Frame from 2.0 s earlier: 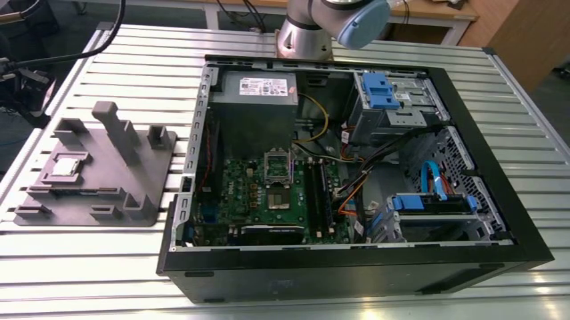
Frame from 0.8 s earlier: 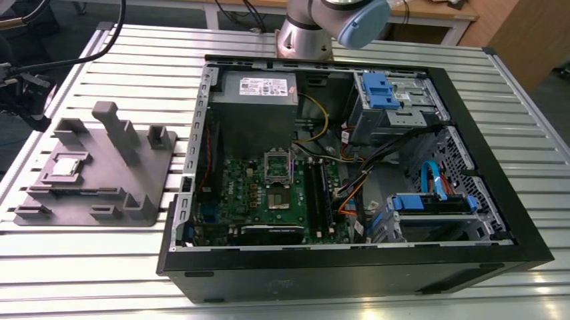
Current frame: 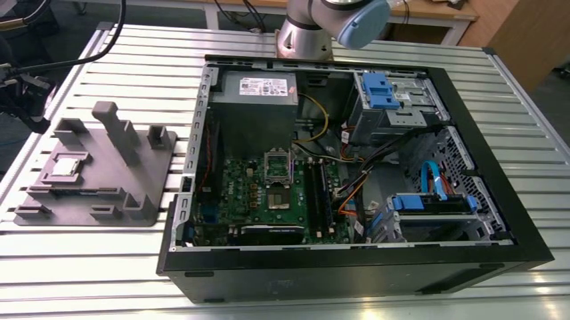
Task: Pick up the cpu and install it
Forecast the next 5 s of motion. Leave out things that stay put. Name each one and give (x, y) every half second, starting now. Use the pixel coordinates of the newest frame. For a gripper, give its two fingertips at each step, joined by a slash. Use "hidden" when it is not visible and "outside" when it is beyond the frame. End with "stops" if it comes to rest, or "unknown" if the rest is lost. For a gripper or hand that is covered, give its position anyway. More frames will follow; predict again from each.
gripper: (46, 143)/(46, 143) (47, 144)/(47, 144) (49, 147)/(48, 147) (48, 150)/(48, 150) (49, 152)/(48, 151) (50, 153)/(49, 153) (51, 154)/(50, 154) (51, 154)/(50, 154) (51, 154)/(50, 154) (52, 156)/(52, 156) (55, 159)/(55, 159)

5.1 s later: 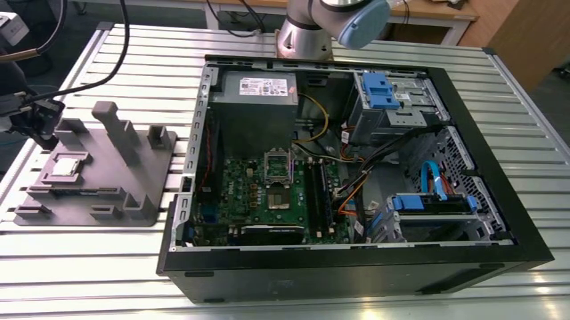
gripper: (56, 160)/(55, 160) (56, 163)/(55, 163) (57, 167)/(57, 167) (60, 171)/(60, 171) (61, 172)/(60, 172) (61, 172)/(60, 172) (67, 172)/(55, 172) (71, 172)/(49, 171) (76, 171)/(43, 170) (78, 173)/(46, 172) (81, 176)/(49, 175)

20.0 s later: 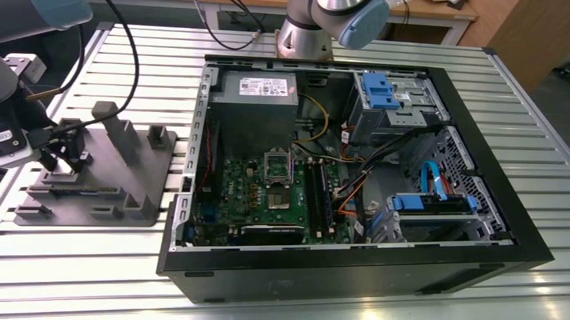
silver square CPU: (65, 166) (64, 165) (63, 163) (61, 162) (61, 161) (60, 160) stops

